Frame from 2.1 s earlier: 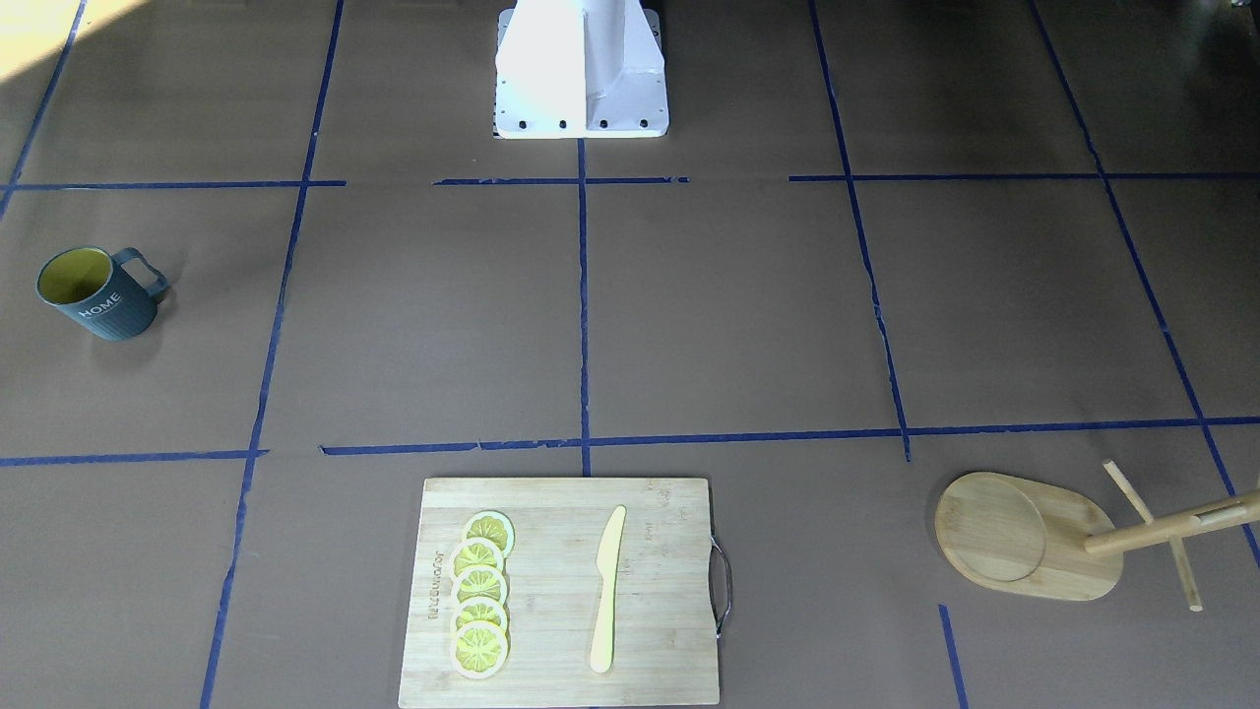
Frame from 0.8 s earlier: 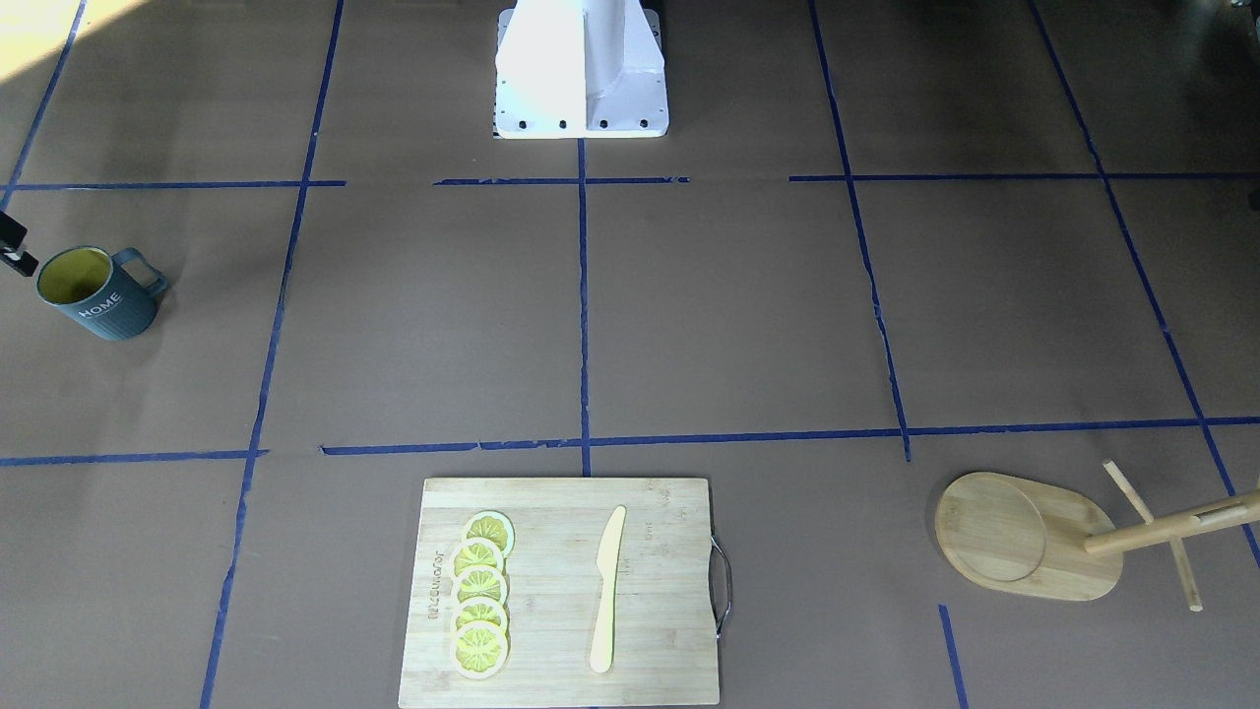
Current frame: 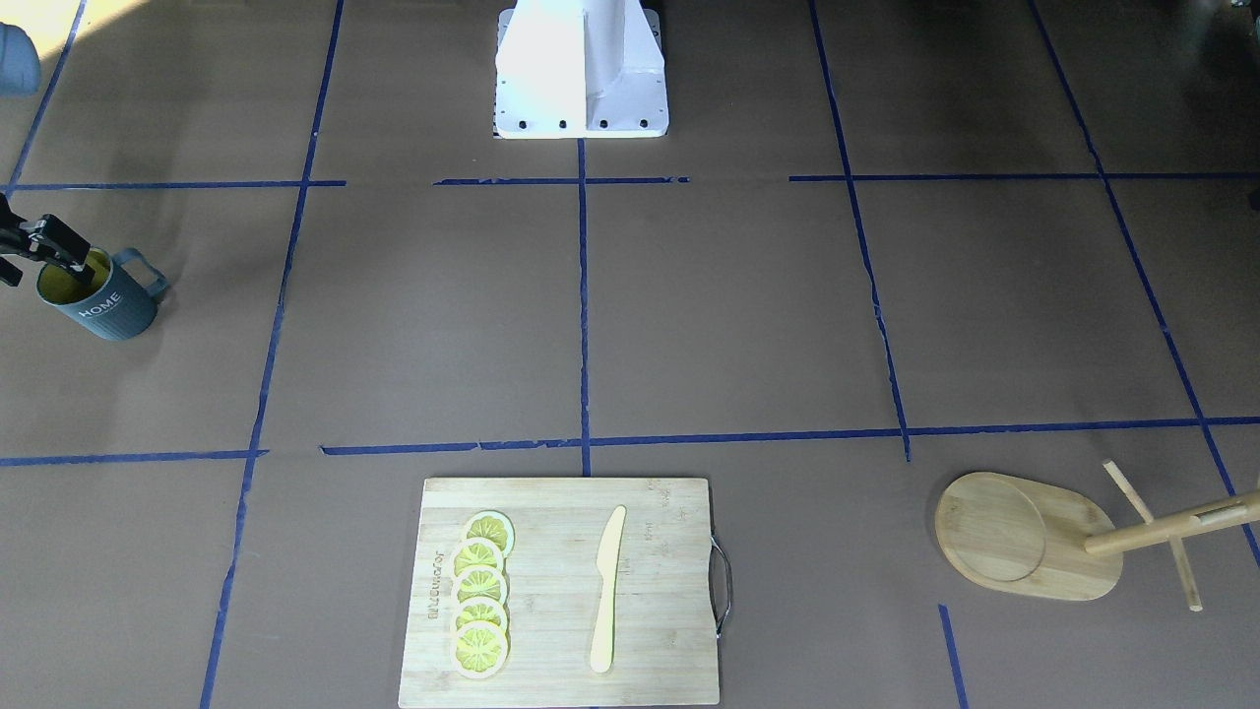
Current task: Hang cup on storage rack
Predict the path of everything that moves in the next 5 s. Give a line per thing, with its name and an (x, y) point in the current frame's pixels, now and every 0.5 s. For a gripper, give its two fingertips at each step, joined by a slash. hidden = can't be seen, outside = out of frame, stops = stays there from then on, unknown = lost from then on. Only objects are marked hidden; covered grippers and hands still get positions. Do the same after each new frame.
blue mug: (102, 293) (102, 293) (164, 289) (234, 284) (418, 282) (569, 282) (592, 287) stops
robot's right gripper: (88, 276)/(22, 278) (103, 283)/(59, 282) (102, 285)/(98, 286) (194, 287)/(191, 286) (437, 280)/(433, 279) (545, 268)/(542, 266) (573, 276)/(569, 273) (601, 285)/(557, 261) (557, 283)/(488, 255) (371, 339)/(287, 324) (63, 342)/outside

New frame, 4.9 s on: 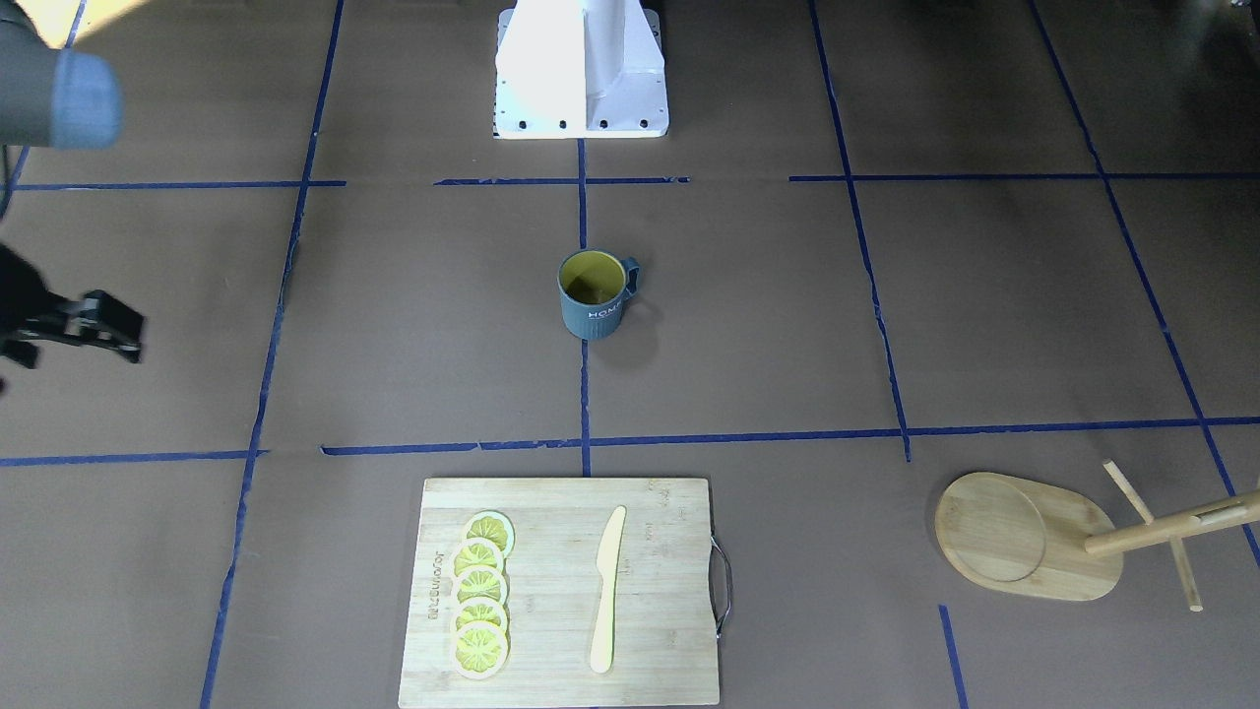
blue mug: (596, 295) (596, 295) (596, 295) (596, 295) (596, 295) (596, 295) (596, 295) (597, 296) (600, 298) (604, 301) (640, 320)
robot's left gripper: outside/(1258, 226) outside/(1251, 224) (1200, 276)/(1125, 228) (943, 305)/(884, 249) (745, 326)/(704, 269) (662, 311)/(631, 255) (644, 305)/(612, 252) (625, 303)/(594, 258) (608, 290)/(599, 278) (602, 278)/(592, 267) (630, 295)/(619, 284)
robot's right gripper: (140, 354)/(44, 358) outside outside stops

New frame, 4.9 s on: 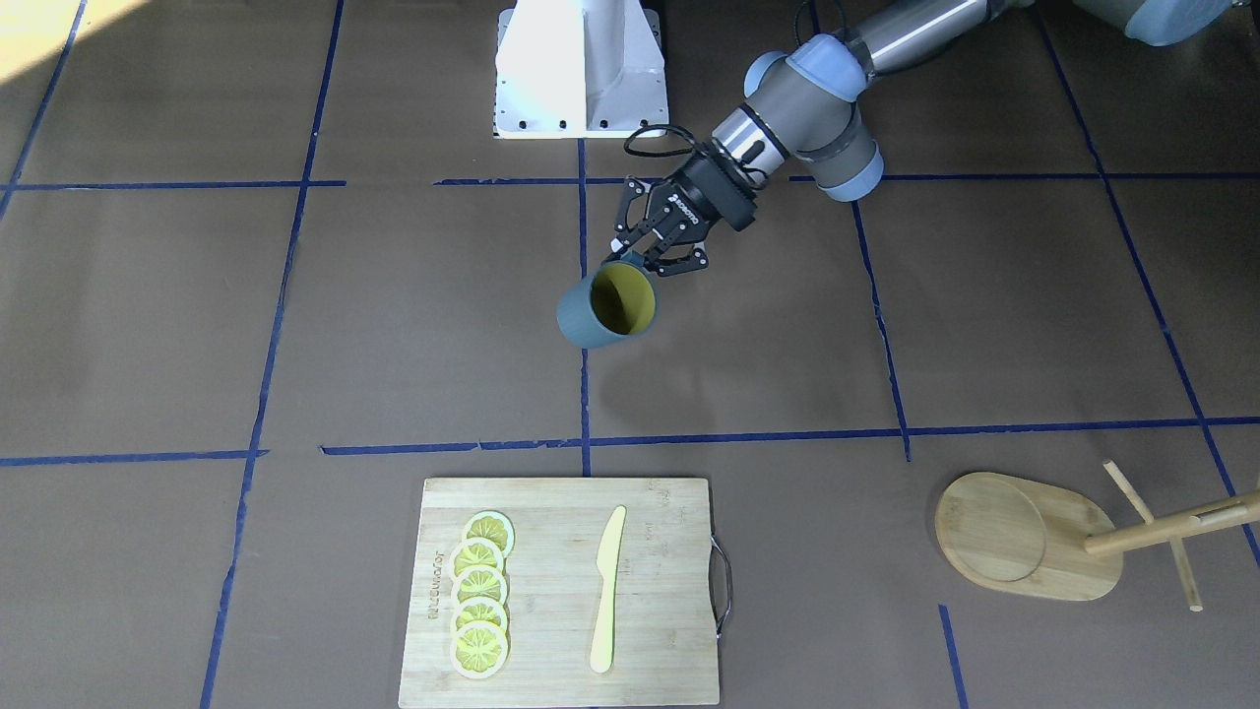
blue mug: (606, 303) (740, 370) (872, 435) (993, 478) (1114, 520) (1173, 536) (1181, 526) (1186, 519) (1184, 527) stops
robot's left gripper: (615, 286)/(604, 275) (695, 328)/(687, 320) (841, 391)/(850, 390) (1031, 461)/(1056, 465) (1145, 491)/(1175, 495) (1169, 489)/(1198, 493) (1177, 480)/(1205, 484) (1182, 470)/(1209, 474) (1150, 460)/(1239, 472) (1152, 413)/outside (1134, 315)/(1228, 289)

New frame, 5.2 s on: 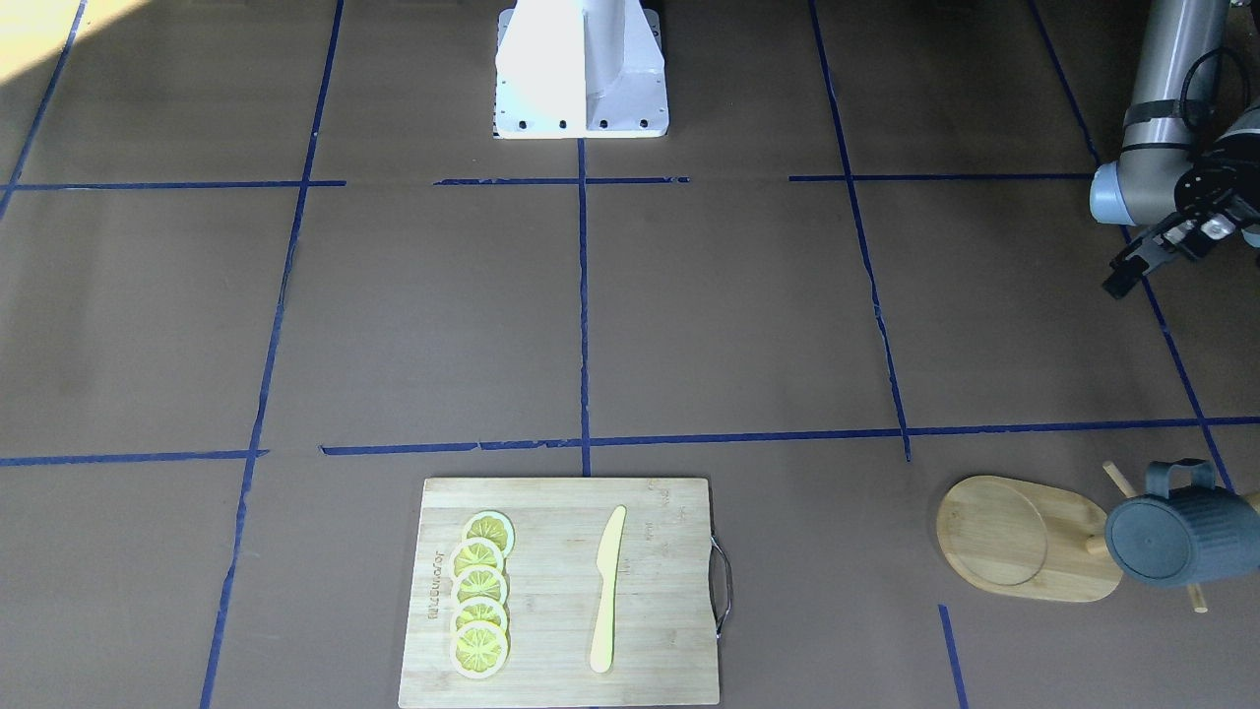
robot's left gripper: (1112, 296)/(1181, 261) (1122, 306)/(1106, 259) (1217, 354)/(1153, 313) outside/(1256, 344) outside outside outside stops

